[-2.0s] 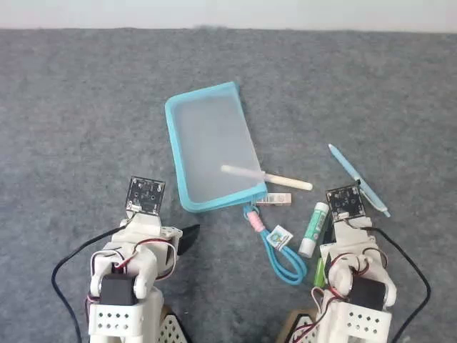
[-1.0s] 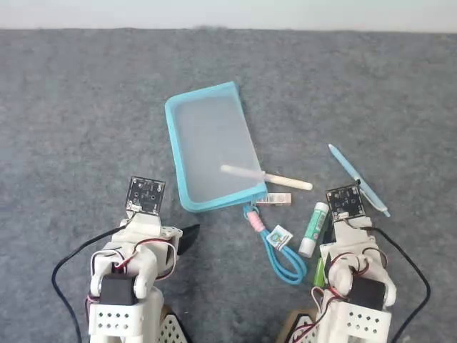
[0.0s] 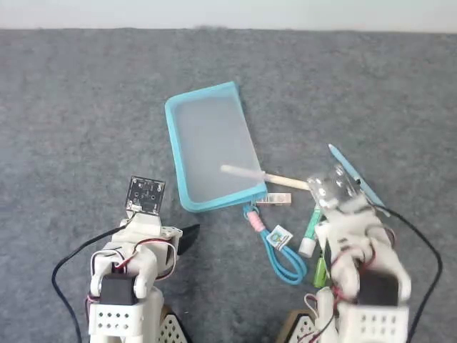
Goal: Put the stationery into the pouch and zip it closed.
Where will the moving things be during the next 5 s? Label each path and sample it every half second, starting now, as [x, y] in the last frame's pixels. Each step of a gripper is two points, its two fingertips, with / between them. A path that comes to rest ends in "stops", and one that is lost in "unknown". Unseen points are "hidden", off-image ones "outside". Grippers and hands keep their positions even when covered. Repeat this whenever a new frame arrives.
blue-trimmed mesh zipper pouch: [214, 147] [214, 147] [214, 147] [214, 147] [218, 145] [232, 145] [238, 142] [216, 137] [195, 131] [174, 126] [195, 147]
left gripper: [148, 208]/[199, 224] [148, 208]/[199, 224] [148, 208]/[199, 224] [148, 208]/[199, 224] [130, 200]/[182, 211] [99, 164]/[155, 171] [160, 142]/[219, 154] [148, 144]/[210, 153] [137, 146]/[200, 152] [125, 149]/[191, 152] [123, 148]/[190, 152]
right gripper: [325, 205]/[336, 201] [236, 189]/[258, 174] [242, 203]/[262, 190] [249, 212]/[263, 202] [263, 197]/[271, 193] [284, 171]/[291, 168] [285, 147]/[292, 144] [271, 149]/[278, 145] [256, 151]/[263, 146] [242, 152]/[249, 147] [234, 176]/[240, 171]

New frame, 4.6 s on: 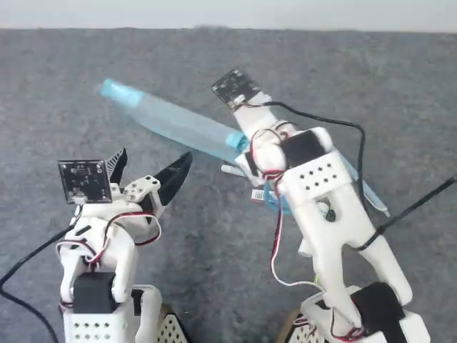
blue-trimmed mesh zipper pouch: [179, 125] [199, 153] [227, 148] [212, 168] [213, 152] [231, 132] [232, 123] [219, 122] [225, 120] [219, 125] [212, 129]
pastel pink and cream pen: [266, 177] hidden hidden hidden [299, 162] stops
left gripper: [125, 148]/[191, 152] [123, 149]/[190, 152] [161, 165]/[217, 177] [150, 176]/[207, 186] [143, 164]/[192, 175] [139, 160]/[190, 166] [132, 161]/[188, 164] [134, 163]/[191, 170] [150, 163]/[207, 178] [158, 164]/[216, 187] [158, 164]/[217, 194]
right gripper: [249, 152]/[256, 147] [230, 182]/[236, 177] [236, 139]/[243, 134] [194, 155]/[201, 150] [198, 177]/[205, 172] [220, 191]/[226, 186] [236, 195]/[243, 190] [243, 189]/[250, 184] [250, 188]/[256, 183] [242, 199]/[248, 194] [237, 206]/[243, 201]

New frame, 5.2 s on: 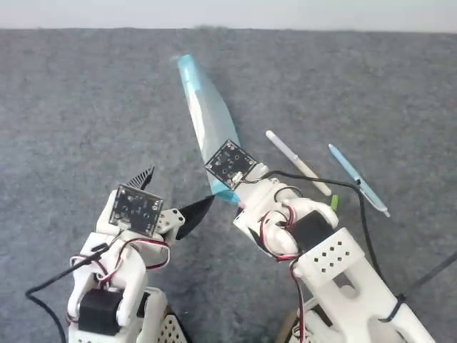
blue-trimmed mesh zipper pouch: [212, 128] [212, 128] [212, 126] [211, 117] [209, 109] [210, 108] [212, 107] [212, 107] [212, 107] [214, 107] [216, 107]
left gripper: [154, 166]/[215, 195] [171, 162]/[226, 196] [173, 157]/[227, 188] [157, 157]/[213, 177] [141, 150]/[203, 161] [144, 151]/[205, 162] [147, 151]/[207, 163] [147, 152]/[208, 163] [147, 152]/[208, 163] [145, 152]/[206, 164] [142, 153]/[203, 165]
right gripper: [240, 204]/[246, 199] [240, 204]/[246, 199] [239, 205]/[246, 200] [236, 205]/[243, 200] [234, 209]/[242, 203] [224, 206]/[240, 195] [213, 203]/[237, 188] [214, 196]/[235, 181] [217, 193]/[233, 180] [219, 194]/[231, 186] [222, 198]/[230, 192]

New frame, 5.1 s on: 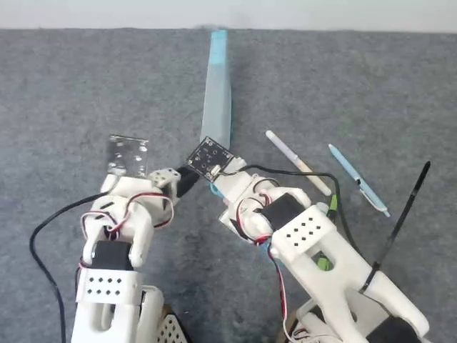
blue-trimmed mesh zipper pouch: [216, 107] [204, 104] [203, 109] [211, 110] [248, 147] [239, 161] [239, 161] [239, 161] [239, 161] [239, 160] [237, 153]
left gripper: [141, 154]/[202, 166] [119, 148]/[181, 147] [120, 146]/[182, 146] [135, 146]/[196, 152] [127, 152]/[186, 146] [112, 152]/[171, 141] stops
right gripper: [223, 199]/[229, 194] [235, 195]/[241, 190] [252, 188]/[258, 183] [265, 189]/[271, 184] [276, 174]/[287, 166] [270, 201]/[290, 187] [270, 218]/[289, 204] [264, 222]/[283, 208] [261, 220]/[281, 206] [261, 217]/[281, 204] [264, 207]/[281, 196]

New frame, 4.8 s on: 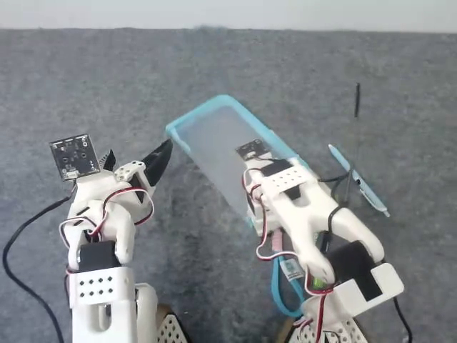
blue-trimmed mesh zipper pouch: [239, 159] [233, 144] [231, 143] [232, 143] [232, 143] [232, 143] [231, 143] [228, 143] [225, 142] [236, 147] [258, 156]
left gripper: [111, 149]/[171, 139] [111, 149]/[171, 139] [111, 149]/[171, 139] [111, 149]/[171, 139] [113, 151]/[173, 141] [124, 157]/[184, 152] [136, 161]/[196, 162] [150, 163]/[209, 172] [164, 164]/[221, 181] [164, 162]/[222, 180] [155, 157]/[215, 172]
right gripper: [265, 214]/[283, 202] [263, 196]/[278, 186] [264, 199]/[282, 187] [260, 212]/[280, 199] [258, 218]/[278, 205] [266, 201]/[277, 193] [266, 190]/[273, 185] [255, 191]/[261, 186] [244, 192]/[250, 187] [245, 197]/[251, 192] [253, 205]/[260, 200]

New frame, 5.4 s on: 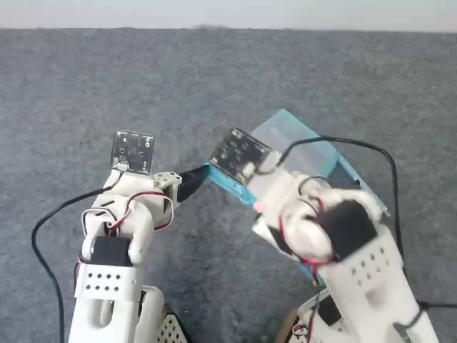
blue-trimmed mesh zipper pouch: [275, 162] [270, 164] [265, 165] [253, 162] [216, 143] [194, 138] [189, 137] stops
light blue pen: [358, 179] [360, 182] [362, 184] [363, 186] [363, 186] [363, 186] [363, 186] [363, 186] [362, 186] [360, 188] [358, 189]
left gripper: [148, 153]/[209, 165] [162, 155]/[206, 163] [176, 158]/[202, 162] [179, 158]/[191, 159] [144, 151]/[156, 152] [135, 150]/[143, 153] stops
right gripper: [261, 211]/[267, 206] [256, 221]/[261, 215] [250, 231]/[255, 225] [247, 236]/[253, 227] [250, 221]/[262, 205] [248, 211]/[267, 193] [278, 205]/[299, 190] [318, 201]/[337, 189] [357, 196]/[376, 189] [363, 197]/[376, 190] [366, 198]/[376, 191]

